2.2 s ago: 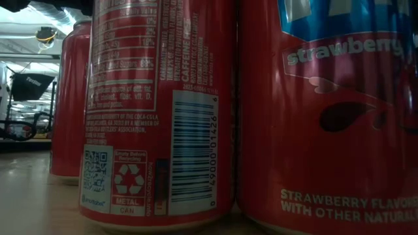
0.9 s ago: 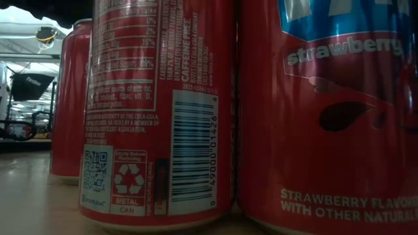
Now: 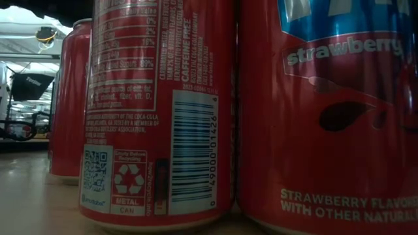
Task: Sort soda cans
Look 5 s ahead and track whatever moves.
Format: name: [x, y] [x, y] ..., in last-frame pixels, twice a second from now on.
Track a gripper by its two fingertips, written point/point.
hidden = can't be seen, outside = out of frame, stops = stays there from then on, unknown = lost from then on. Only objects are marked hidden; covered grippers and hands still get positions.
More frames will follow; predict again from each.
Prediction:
red strawberry Fanta can: [332, 78] [332, 78] [332, 78] [332, 78] [328, 81] [322, 86] [316, 89] [315, 90] stops

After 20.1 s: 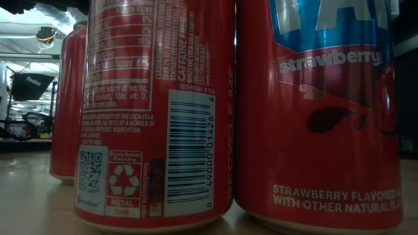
red strawberry Fanta can: [317, 89] [317, 89] [317, 89] [317, 89] [317, 89] [317, 89] [317, 89] [317, 89] [317, 89] [320, 87] [334, 84]

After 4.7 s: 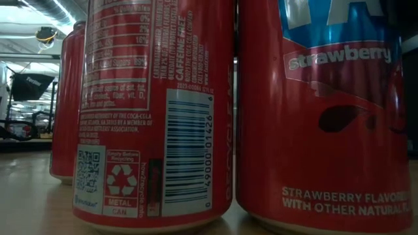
red strawberry Fanta can: [323, 86] [341, 82] [315, 21] [323, 41] [318, 68] [310, 100] [305, 122] [299, 127] [302, 129] [307, 130] [308, 130]
clear plastic bin: hidden hidden [340, 133] [340, 133] [340, 133] [340, 133] [330, 132] [318, 132] stops
black robot gripper: outside outside outside [317, 47]/[327, 51] [310, 66]/[316, 70] [302, 98]/[307, 101] [295, 117]/[299, 120] [294, 121]/[302, 124] [295, 110]/[304, 115] [297, 96]/[305, 104] [280, 70]/[292, 79]

